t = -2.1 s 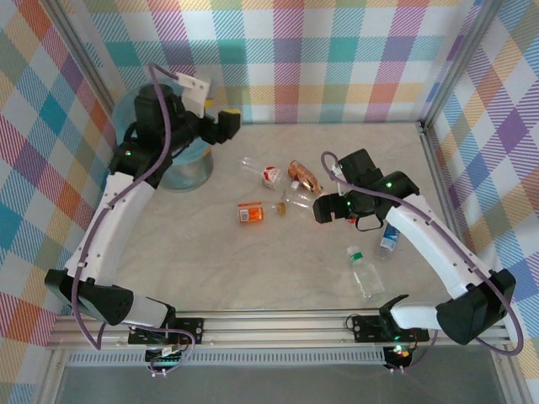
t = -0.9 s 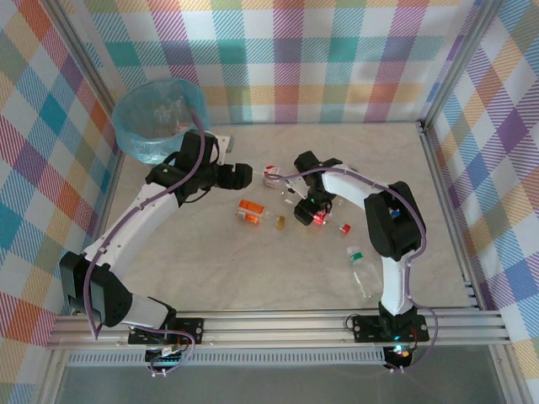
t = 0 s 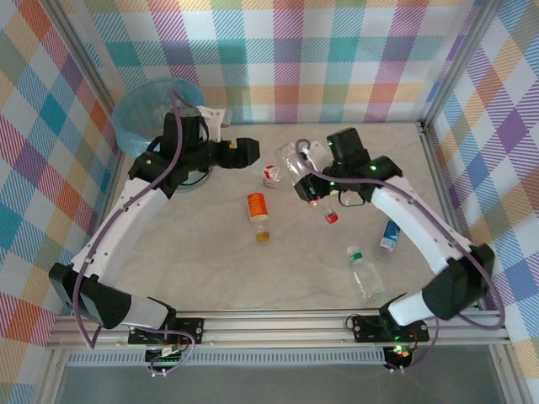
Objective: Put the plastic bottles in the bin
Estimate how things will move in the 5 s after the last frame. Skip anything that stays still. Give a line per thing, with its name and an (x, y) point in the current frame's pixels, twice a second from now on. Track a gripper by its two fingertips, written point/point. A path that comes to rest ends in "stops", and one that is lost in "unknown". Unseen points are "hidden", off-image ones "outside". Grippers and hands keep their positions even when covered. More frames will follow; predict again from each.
clear bottle with red cap and red label: (304, 180) (288, 170) (277, 173) (260, 150) (188, 94) (152, 82) (161, 106) (167, 120) stops
orange-label bottle with gold cap: (259, 215) (260, 215) (261, 215) (263, 218) (265, 224) (265, 235) (264, 247) (260, 260) (254, 272) (249, 278) (247, 278)
robot's left gripper: (234, 146)/(258, 147) (256, 138)/(272, 139) (263, 142)/(275, 144) (250, 128)/(261, 129) (156, 61)/(176, 58) (99, 58)/(119, 53) (116, 91)/(140, 86) (113, 84)/(140, 78) (132, 85)/(161, 81) (120, 121)/(152, 116) (113, 126)/(147, 121)
robot's right gripper: (297, 188)/(311, 178) (279, 179)/(289, 168) (270, 183)/(277, 172) (265, 178)/(278, 160) (266, 167)/(283, 147) (264, 169)/(281, 149) (259, 175)/(274, 156) (258, 180)/(273, 160) (237, 232)/(252, 209) (241, 284)/(256, 258) (247, 290)/(260, 268)

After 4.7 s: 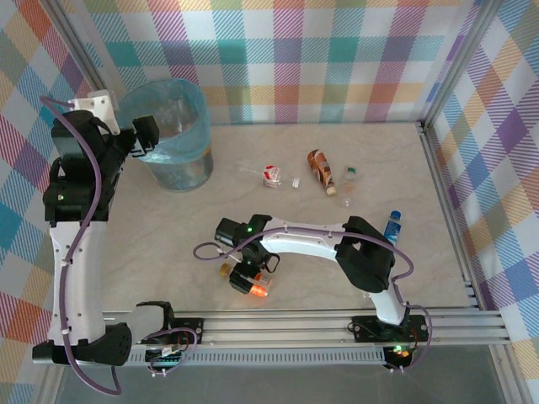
orange-label bottle with gold cap: (248, 279) (246, 278) (252, 255) (264, 176) (259, 174) (255, 165) (238, 130) (146, 96) (137, 94) (143, 98) (154, 107)
robot's left gripper: (115, 124)/(148, 119) (114, 127)/(148, 121) (143, 124)/(171, 120) (229, 130)/(244, 133) (252, 141)/(262, 144) (255, 142)/(260, 144) (225, 100)/(234, 102) (127, 72)/(139, 69) (122, 73)/(134, 71) (128, 78)/(140, 76) (140, 84)/(153, 83)
robot's right gripper: (244, 286)/(259, 262) (248, 288)/(259, 271) (251, 264)/(261, 249) (258, 189)/(271, 178) (253, 187)/(264, 174) (252, 184)/(265, 170) (249, 174)/(271, 150) (248, 175)/(271, 151) (249, 183)/(271, 159) (248, 186)/(270, 162) (249, 188)/(270, 164)

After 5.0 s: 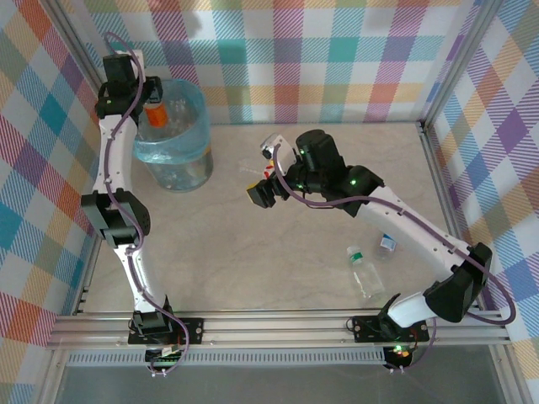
orange-label bottle with gold cap: (154, 107) (161, 116) (166, 124) (166, 124) (166, 124) hidden hidden hidden hidden hidden (166, 124)
clear bottle with red-and-white label: (267, 174) (267, 174) (267, 174) (267, 174) (266, 175) (265, 173) (270, 150) (269, 139) (255, 151) (243, 135) (170, 85)
robot's left gripper: (140, 85)/(153, 84) (136, 83)/(155, 81) (160, 82)/(179, 81) (196, 111)/(216, 114) (203, 150)/(221, 149) (202, 152)/(220, 151) (196, 125)/(221, 122) (237, 124)/(253, 119) (241, 126)/(254, 119) (230, 117)/(242, 112) (134, 55)/(151, 46)
robot's right gripper: (249, 188)/(270, 164) (247, 193)/(267, 169) (259, 184)/(281, 164) (267, 185)/(285, 165) (269, 192)/(284, 173) (272, 194)/(281, 182) (275, 170)/(289, 157) (271, 170)/(283, 158) (259, 180)/(270, 167) (256, 175)/(272, 156) (253, 162)/(274, 139)

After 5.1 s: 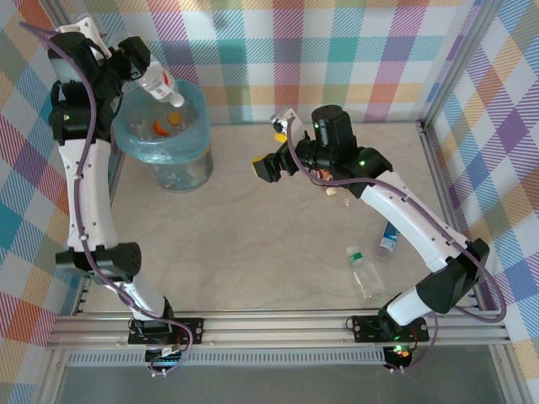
clear bottle with red-and-white label: (152, 73) (143, 98) (152, 120) (155, 125) stops
blue-label bottle with blue cap: (390, 236) (390, 236) (390, 236) (390, 236) (390, 236) (390, 236) (390, 236) (390, 236) (383, 233) (365, 213) (345, 188)
robot's left gripper: (121, 52)/(139, 43) (124, 73)/(143, 69) (139, 107)/(157, 104) (141, 117)/(163, 113) (121, 81)/(149, 74) (184, 76)/(214, 80) (274, 135)/(296, 150) (278, 140)/(300, 156) (276, 140)/(298, 155) (275, 130)/(299, 144) (292, 117)/(313, 125)
robot's right gripper: (253, 162)/(274, 138) (248, 166)/(267, 144) (247, 169)/(265, 147) (243, 171)/(261, 151) (243, 169)/(262, 148) (301, 162)/(331, 155) (355, 215)/(386, 224) (372, 220)/(399, 237) (372, 225)/(393, 238) (375, 211)/(391, 220) (349, 166)/(362, 168)

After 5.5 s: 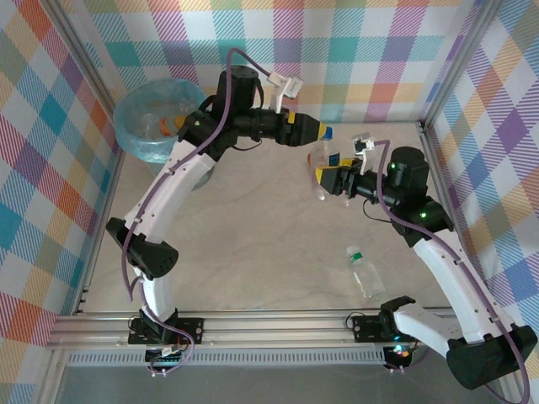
blue-label bottle with blue cap: (325, 163) (319, 164) (309, 154) (221, 103) (165, 80) (153, 92) (152, 99) (153, 99) (156, 98) (160, 100) (164, 101)
robot's left gripper: (311, 126)/(324, 130) (317, 135)/(326, 138) (315, 131)/(320, 133) (205, 69)/(212, 68) (129, 38)/(137, 36) (136, 71)/(144, 70) (132, 71)/(140, 70) (134, 70)/(142, 68) (158, 69)/(165, 69) (156, 74)/(165, 73) (149, 73)/(167, 69)
robot's right gripper: (317, 170)/(329, 164) (309, 172)/(319, 165) (302, 165)/(316, 157) (259, 162)/(276, 152) (227, 187)/(241, 170) (230, 191)/(245, 172) (228, 204)/(242, 183) (221, 213)/(233, 191) (219, 212)/(231, 190) (219, 215)/(231, 193) (217, 217)/(228, 194)

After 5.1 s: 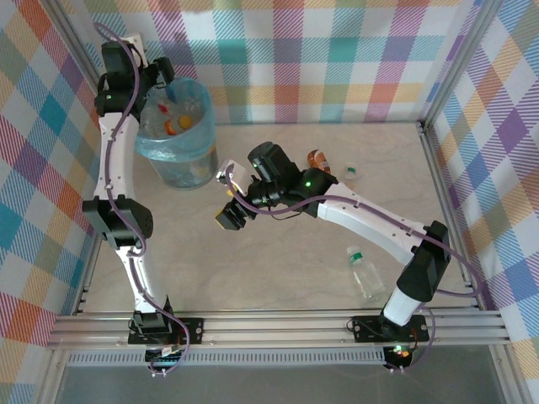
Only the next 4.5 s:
clear bottle with green neck band and white cap: (365, 274) (365, 274) (365, 274) (365, 274) (365, 274) (365, 274) (365, 274) (346, 246) (327, 219) (316, 202)
robot's left gripper: (146, 69)/(165, 65) (157, 81)/(163, 79) (153, 90)/(158, 88) (123, 69)/(128, 67) (141, 93)/(146, 90) (156, 84)/(166, 80) (228, 117)/(243, 120) (226, 114)/(242, 117) (225, 109)/(241, 112) (270, 132)/(281, 135)
robot's right gripper: (217, 218)/(228, 195) (217, 221)/(229, 197) (216, 224)/(227, 201) (216, 226)/(227, 203) (223, 215)/(239, 194) (319, 206)/(350, 205) (347, 261)/(382, 266) (345, 269)/(372, 276) (336, 254)/(354, 258) (290, 191)/(303, 188)

